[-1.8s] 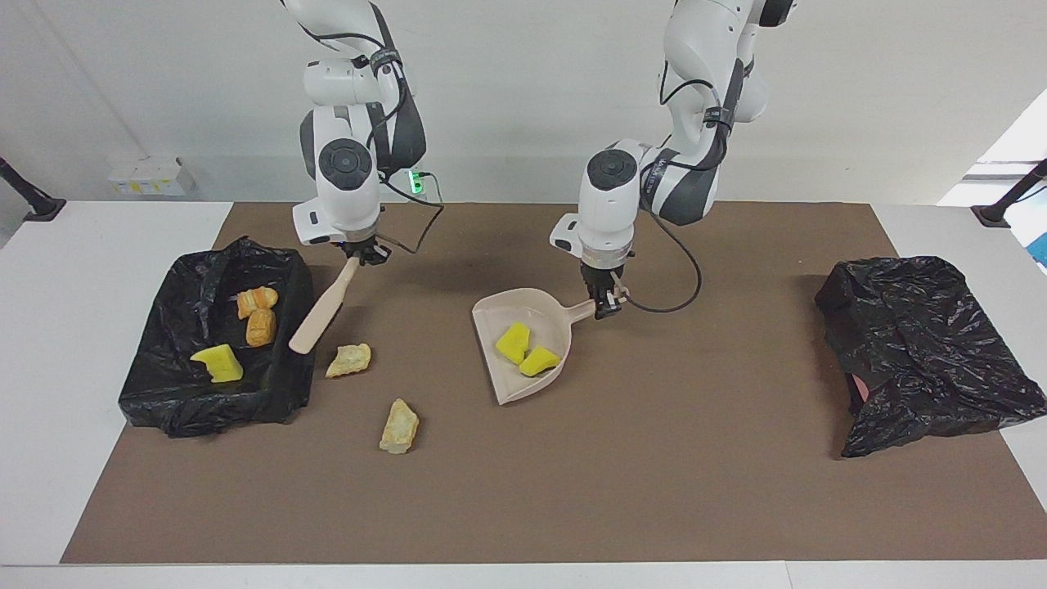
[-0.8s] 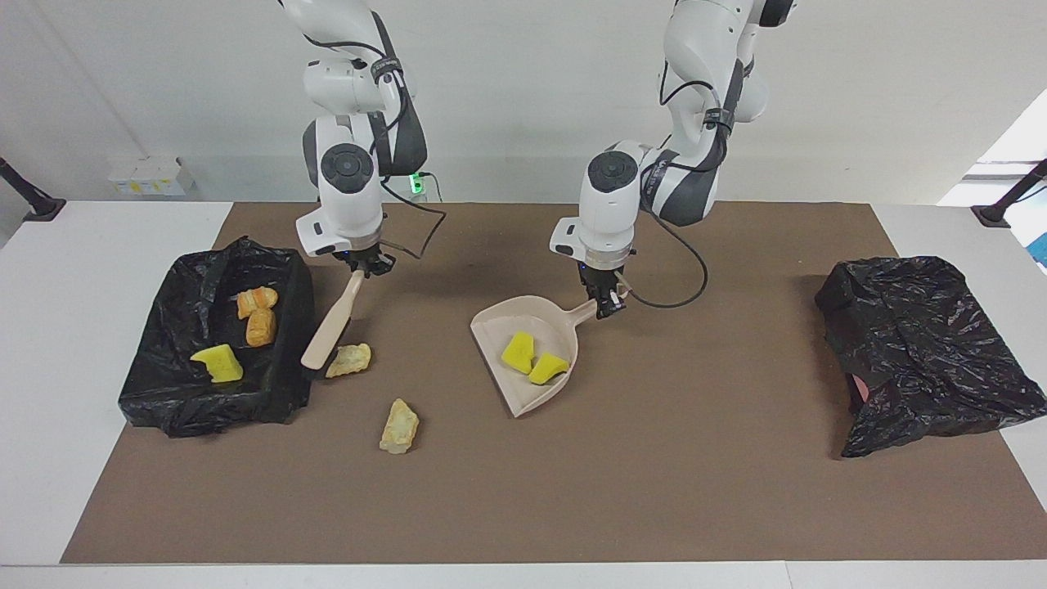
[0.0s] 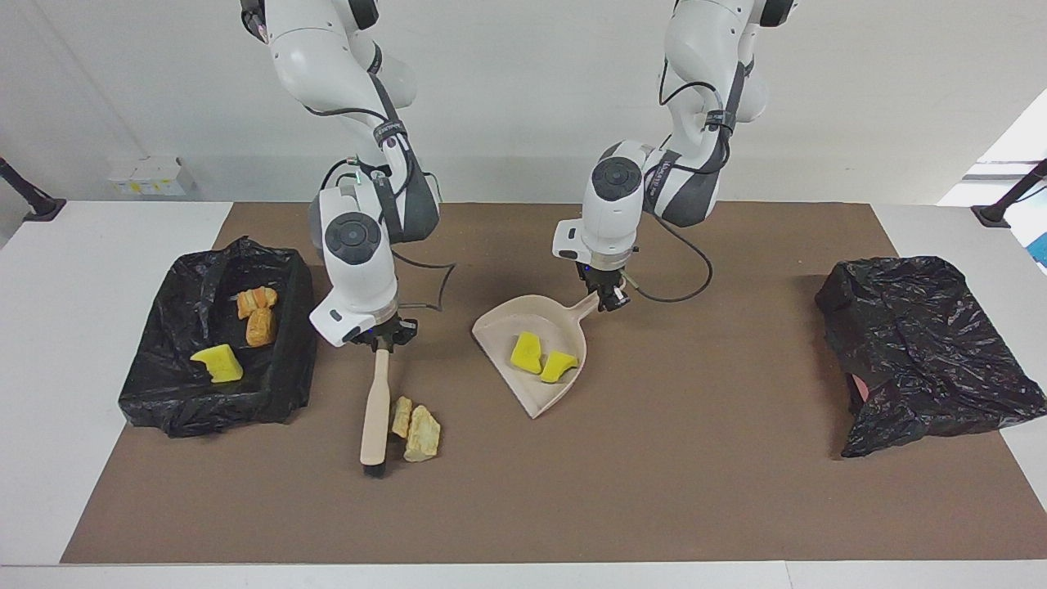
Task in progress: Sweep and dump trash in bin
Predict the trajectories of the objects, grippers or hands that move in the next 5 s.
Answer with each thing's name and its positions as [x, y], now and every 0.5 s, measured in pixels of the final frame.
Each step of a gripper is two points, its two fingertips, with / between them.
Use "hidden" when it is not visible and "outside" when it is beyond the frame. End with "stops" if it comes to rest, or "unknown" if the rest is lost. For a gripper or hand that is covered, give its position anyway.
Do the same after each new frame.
beige hand brush: [376, 407] [399, 404] [498, 352] [499, 314] [497, 291] [499, 276] [512, 258] [533, 249] [550, 247] [557, 244] [560, 246]
beige dustpan: [533, 349] [533, 347] [532, 349] [527, 354] [539, 358] [563, 365] [615, 364] [677, 355] [738, 344] [837, 311] [894, 300]
yellow sponge piece: [525, 352] [527, 350] [536, 345] [543, 336] [551, 341] [575, 348] [627, 349] [690, 341] [749, 330] [849, 300] [907, 288]
yellow sponge wedge: [558, 365] [560, 363] [559, 362] [556, 353] [562, 363] [585, 372] [636, 375] [699, 369] [761, 358] [864, 326] [924, 314]
pale bread piece: [401, 417] [420, 412] [516, 355] [522, 338] [521, 346] [544, 349] [594, 345] [654, 334] [712, 322] [812, 291] [867, 281]
pale bread piece: [422, 434] [438, 432] [535, 388] [538, 367] [535, 374] [555, 380] [603, 380] [665, 372] [726, 362] [829, 327] [887, 314]
robot's left gripper: [594, 298]/[603, 309] [593, 295]/[603, 305] [590, 296]/[599, 306] [587, 305]/[596, 315] [606, 316]/[614, 327] [626, 326]/[633, 338] [682, 334]/[689, 347] [769, 328]/[776, 343] [857, 308]/[866, 323] [933, 285]/[943, 299] [1017, 265]/[1028, 279]
robot's right gripper: [377, 348]/[390, 348] [417, 338]/[430, 336] [469, 305]/[480, 300] [463, 264]/[475, 260] [469, 241]/[480, 238] [478, 219]/[491, 219] [504, 210]/[516, 211] [532, 202]/[544, 203] [545, 207]/[556, 207] stops

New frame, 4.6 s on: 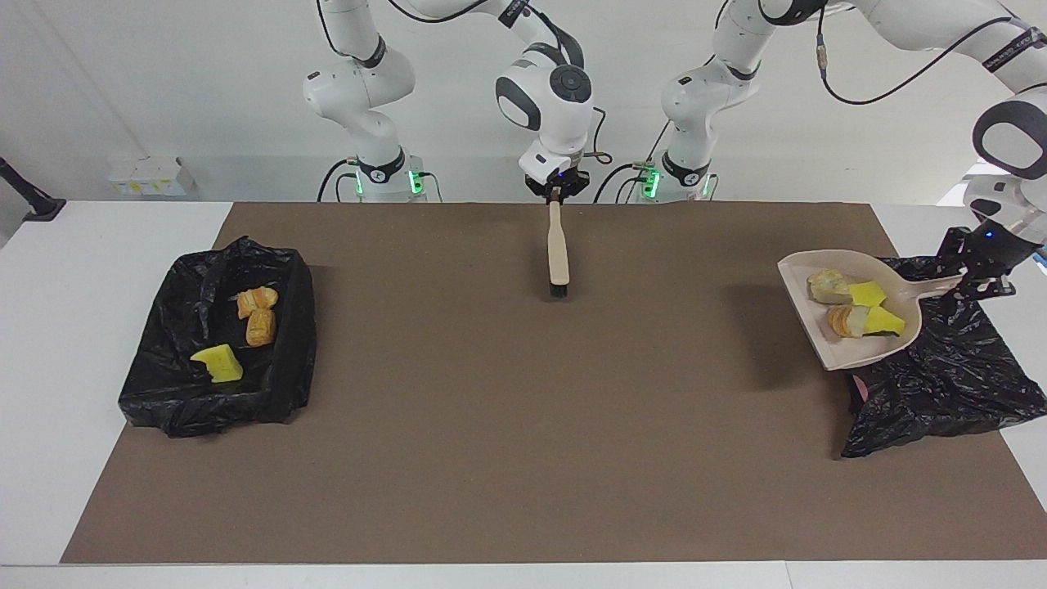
beige dustpan: [854, 306] [901, 299] [949, 302] [997, 313] [1024, 312] [1028, 303] [1020, 291] [966, 290] [851, 309] [743, 329] [651, 342]
yellow sponge piece: [865, 294] [914, 286] [952, 291] [984, 305] [986, 314] [959, 310] [937, 299] [937, 299] hidden [937, 299] [937, 299]
yellow sponge wedge: [882, 321] [931, 313] [971, 319] [1005, 335] [999, 354] [982, 368] [987, 375] stops
pale bread piece: [829, 286] [873, 281] [893, 289] [895, 308] [896, 316] [896, 316] [896, 316] [896, 316] hidden [896, 316] [896, 316]
pale bread piece: [846, 321] [894, 313] [911, 324] [904, 350] [901, 362] stops
robot's left gripper: [943, 281]/[953, 295] [1031, 265]/[1043, 279] outside outside outside outside outside [1027, 237]/[1040, 251] [940, 259]/[951, 273] [827, 275]/[838, 289] [715, 280]/[727, 291]
robot's right gripper: [549, 203]/[560, 203] [552, 206]/[563, 206] [547, 205]/[563, 205] [546, 214]/[573, 214] [524, 237]/[559, 237] [481, 248]/[528, 246] [431, 241]/[482, 241] [377, 239]/[429, 245] [325, 219]/[379, 232] [305, 223]/[360, 237] [303, 223]/[357, 236]

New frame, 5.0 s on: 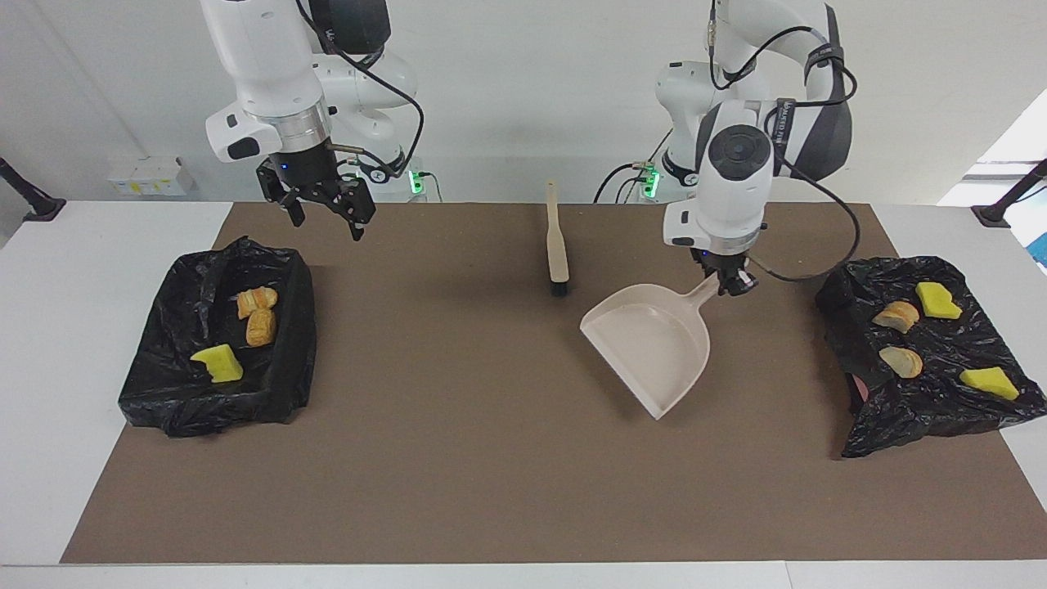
beige dustpan: [651, 342] [563, 352] [558, 367] [555, 377] stops
robot's left gripper: [715, 280]/[727, 291] [610, 283]/[623, 291] [568, 302]/[583, 307] [563, 309]/[578, 312] [559, 300]/[602, 309] [626, 312]/[672, 315] [708, 312]/[757, 315] [798, 291]/[853, 295] [827, 236]/[884, 234] [824, 211]/[880, 209] [821, 210]/[877, 208]
robot's right gripper: [303, 223]/[357, 236] [298, 223]/[353, 237] [299, 223]/[354, 237] [300, 223]/[354, 237] [290, 224]/[344, 238] [288, 224]/[341, 238] [287, 224]/[340, 239] [275, 234]/[331, 244] stops

